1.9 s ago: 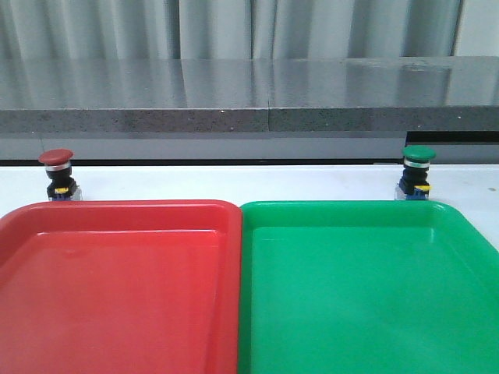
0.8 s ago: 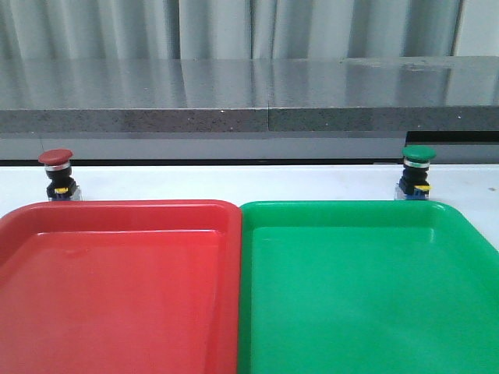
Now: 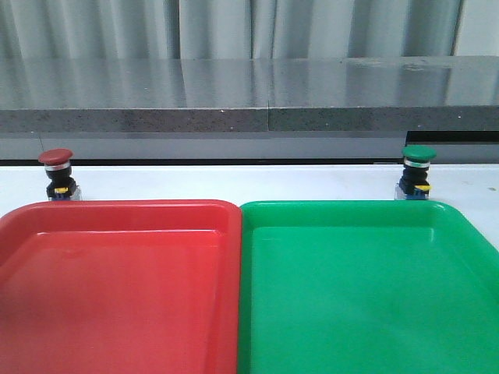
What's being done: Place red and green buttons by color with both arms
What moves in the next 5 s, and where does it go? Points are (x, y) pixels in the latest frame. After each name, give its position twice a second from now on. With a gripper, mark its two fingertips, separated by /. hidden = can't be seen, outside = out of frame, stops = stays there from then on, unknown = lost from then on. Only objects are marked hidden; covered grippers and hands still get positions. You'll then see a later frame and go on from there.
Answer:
red push button: (60, 178) (60, 178) (60, 178) (60, 178) (72, 150) (78, 205) (84, 259) (76, 276) (73, 275) stops
robot's left gripper: outside (37, 136)/(83, 127) (73, 190)/(114, 183) (85, 202)/(113, 197) (101, 170)/(125, 166) (116, 163)/(145, 158) (118, 277)/(151, 273) (108, 295)/(144, 292) (99, 284)/(156, 278) (50, 102)/(59, 99) outside

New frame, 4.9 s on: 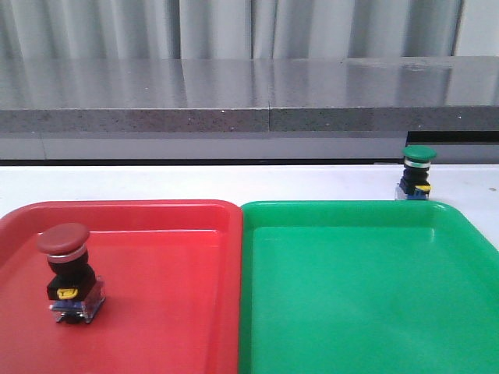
green push button: (416, 175) (416, 175) (416, 175) (416, 175) (416, 175) (416, 175) (416, 175) (416, 175) (416, 175) (415, 172) (407, 156)
robot's right gripper: outside outside outside outside outside outside outside outside (404, 125)/(460, 130) (390, 175)/(429, 179) (392, 129)/(420, 132)

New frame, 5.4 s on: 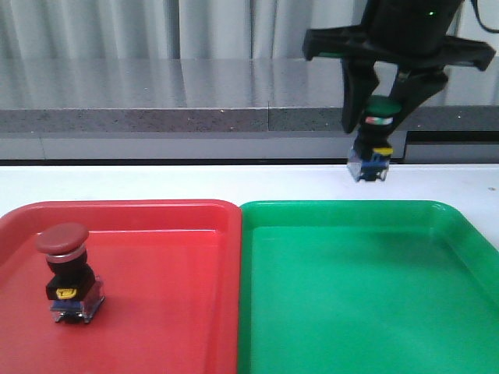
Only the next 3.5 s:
green push button: (373, 139) (350, 239) (348, 256) stops
robot's right gripper: (345, 136)/(378, 138) (315, 242)/(352, 244) (298, 230)/(360, 234) (452, 102)/(485, 106) outside outside stops

